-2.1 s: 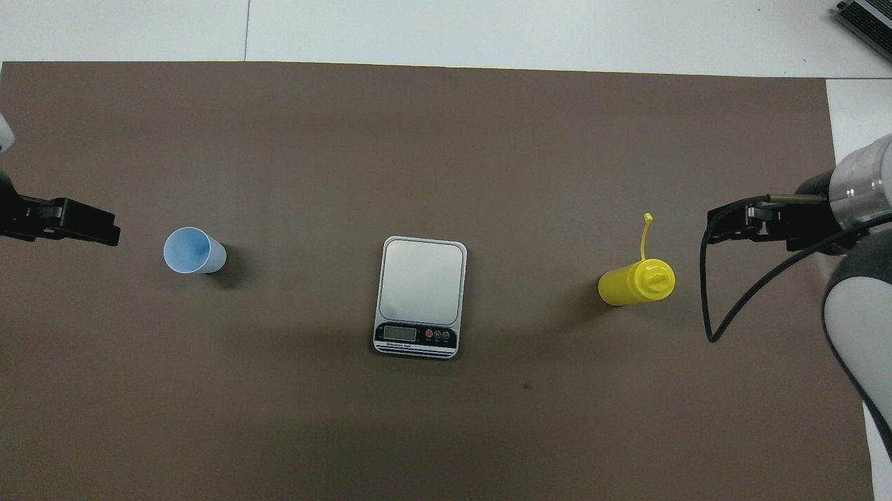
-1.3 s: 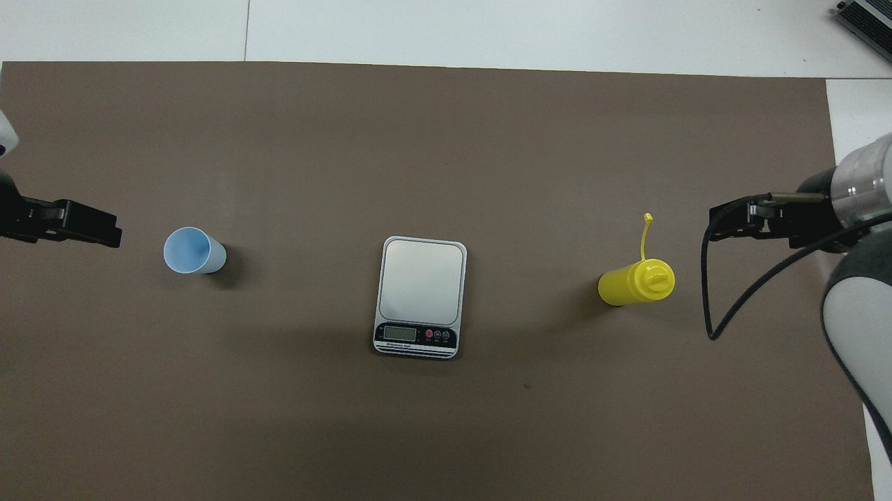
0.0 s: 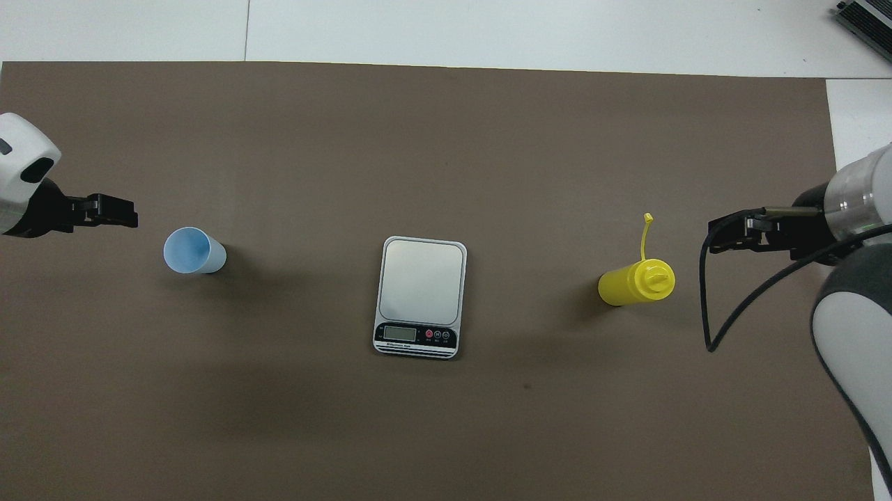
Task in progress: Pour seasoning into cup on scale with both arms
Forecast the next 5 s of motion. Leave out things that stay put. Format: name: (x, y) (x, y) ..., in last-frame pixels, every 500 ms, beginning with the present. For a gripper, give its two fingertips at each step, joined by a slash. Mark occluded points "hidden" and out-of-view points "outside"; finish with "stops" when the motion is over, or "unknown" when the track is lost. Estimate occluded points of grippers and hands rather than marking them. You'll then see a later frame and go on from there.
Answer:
blue cup: (194, 252) (194, 252) (194, 252) (193, 248) (184, 237) (224, 226) (337, 238) (387, 254) (414, 267) stops
robot's left gripper: (128, 218)/(67, 223) (170, 240)/(117, 248) (192, 248)/(142, 258) (184, 253)/(169, 256) (156, 232)/(155, 232) (208, 218)/(206, 218) (337, 245)/(335, 245) (385, 263)/(384, 264) (395, 269)/(393, 269) (403, 264)/(377, 268) (314, 231)/(252, 242)
robot's right gripper: (792, 250)/(716, 244) (796, 250)/(719, 244) (796, 250)/(720, 244) (796, 250)/(719, 244) (793, 251)/(716, 245) (792, 249)/(716, 238) (793, 250)/(717, 239) (794, 250)/(717, 239) (796, 247)/(720, 235) (796, 246)/(720, 231) (797, 255)/(729, 226)

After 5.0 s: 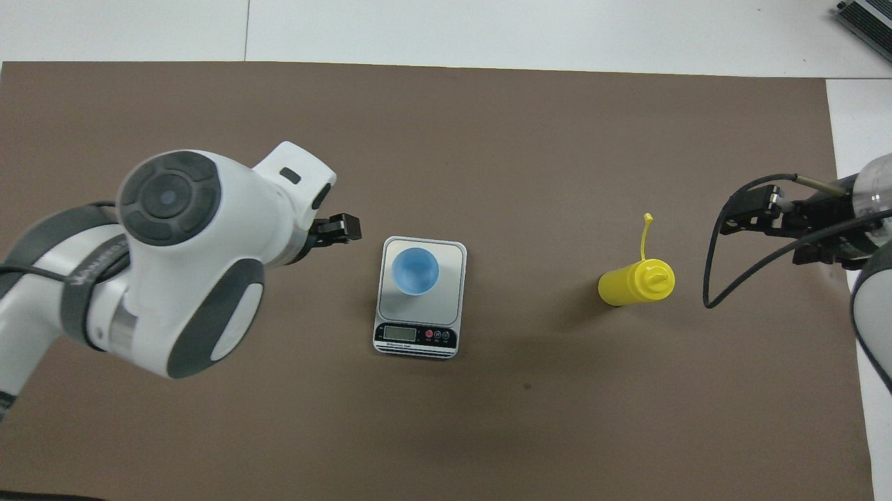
yellow squeeze bottle: (636, 283) (636, 283) (636, 283) (636, 283) (635, 283) (630, 281) (599, 272) (535, 268) (512, 245) (509, 186) (487, 183)
robot's left gripper: (311, 232)/(248, 242) (183, 253)/(111, 250) (119, 247)/(40, 240) (104, 243)/(24, 242) (112, 242)/(34, 243) (103, 241)/(22, 243) (103, 248)/(22, 244) stops
robot's right gripper: (797, 255)/(730, 226) (779, 261)/(729, 215) (752, 266)/(719, 214) (720, 265)/(696, 213) (674, 283)/(662, 232) (623, 298)/(610, 249) (578, 283)/(568, 252) (535, 277)/(523, 250) (511, 239)/(494, 212) (526, 191)/(503, 168) (496, 190)/(472, 169)

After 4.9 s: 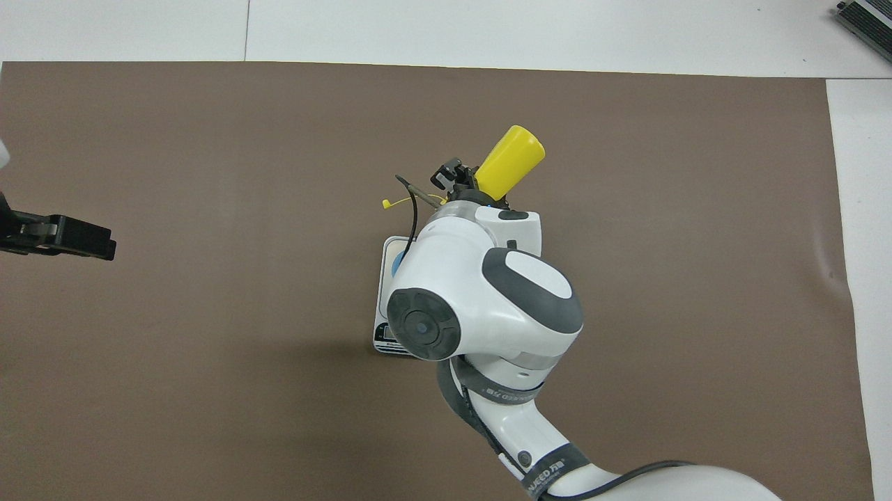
yellow squeeze bottle: (492, 182) (473, 189) (462, 196) (458, 199) (460, 201) (474, 212) (496, 216) (527, 217) (561, 221) (618, 242) (626, 274)
robot's right gripper: (503, 190)/(480, 168) (483, 193)/(458, 174) (475, 199)/(449, 183) (474, 200)/(448, 184) (470, 211)/(445, 193) (481, 226)/(462, 199) (496, 232)/(489, 198) (524, 236)/(524, 202) (594, 254)/(592, 222) (648, 284)/(642, 255) (617, 301)/(610, 266)

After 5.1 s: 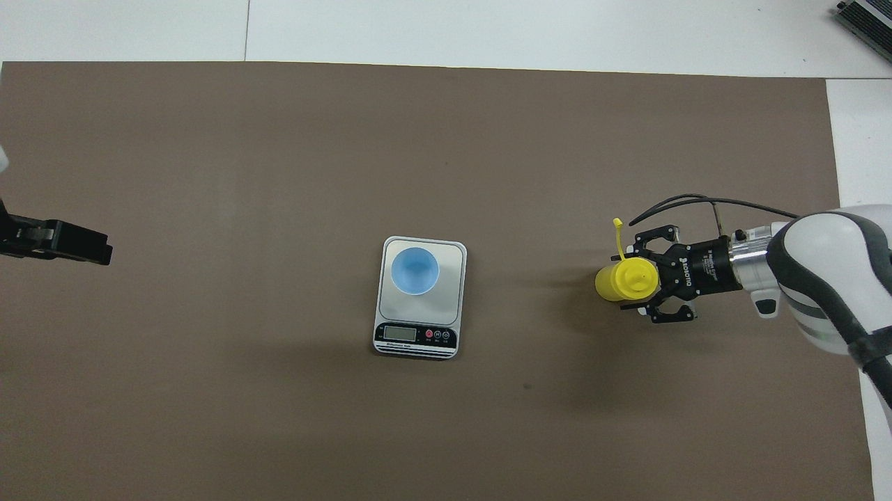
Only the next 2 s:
robot's right gripper: (621, 303)/(613, 262) (668, 304)/(653, 251) (730, 281)/(691, 234) (748, 248)/(682, 229) (785, 234)/(707, 225)

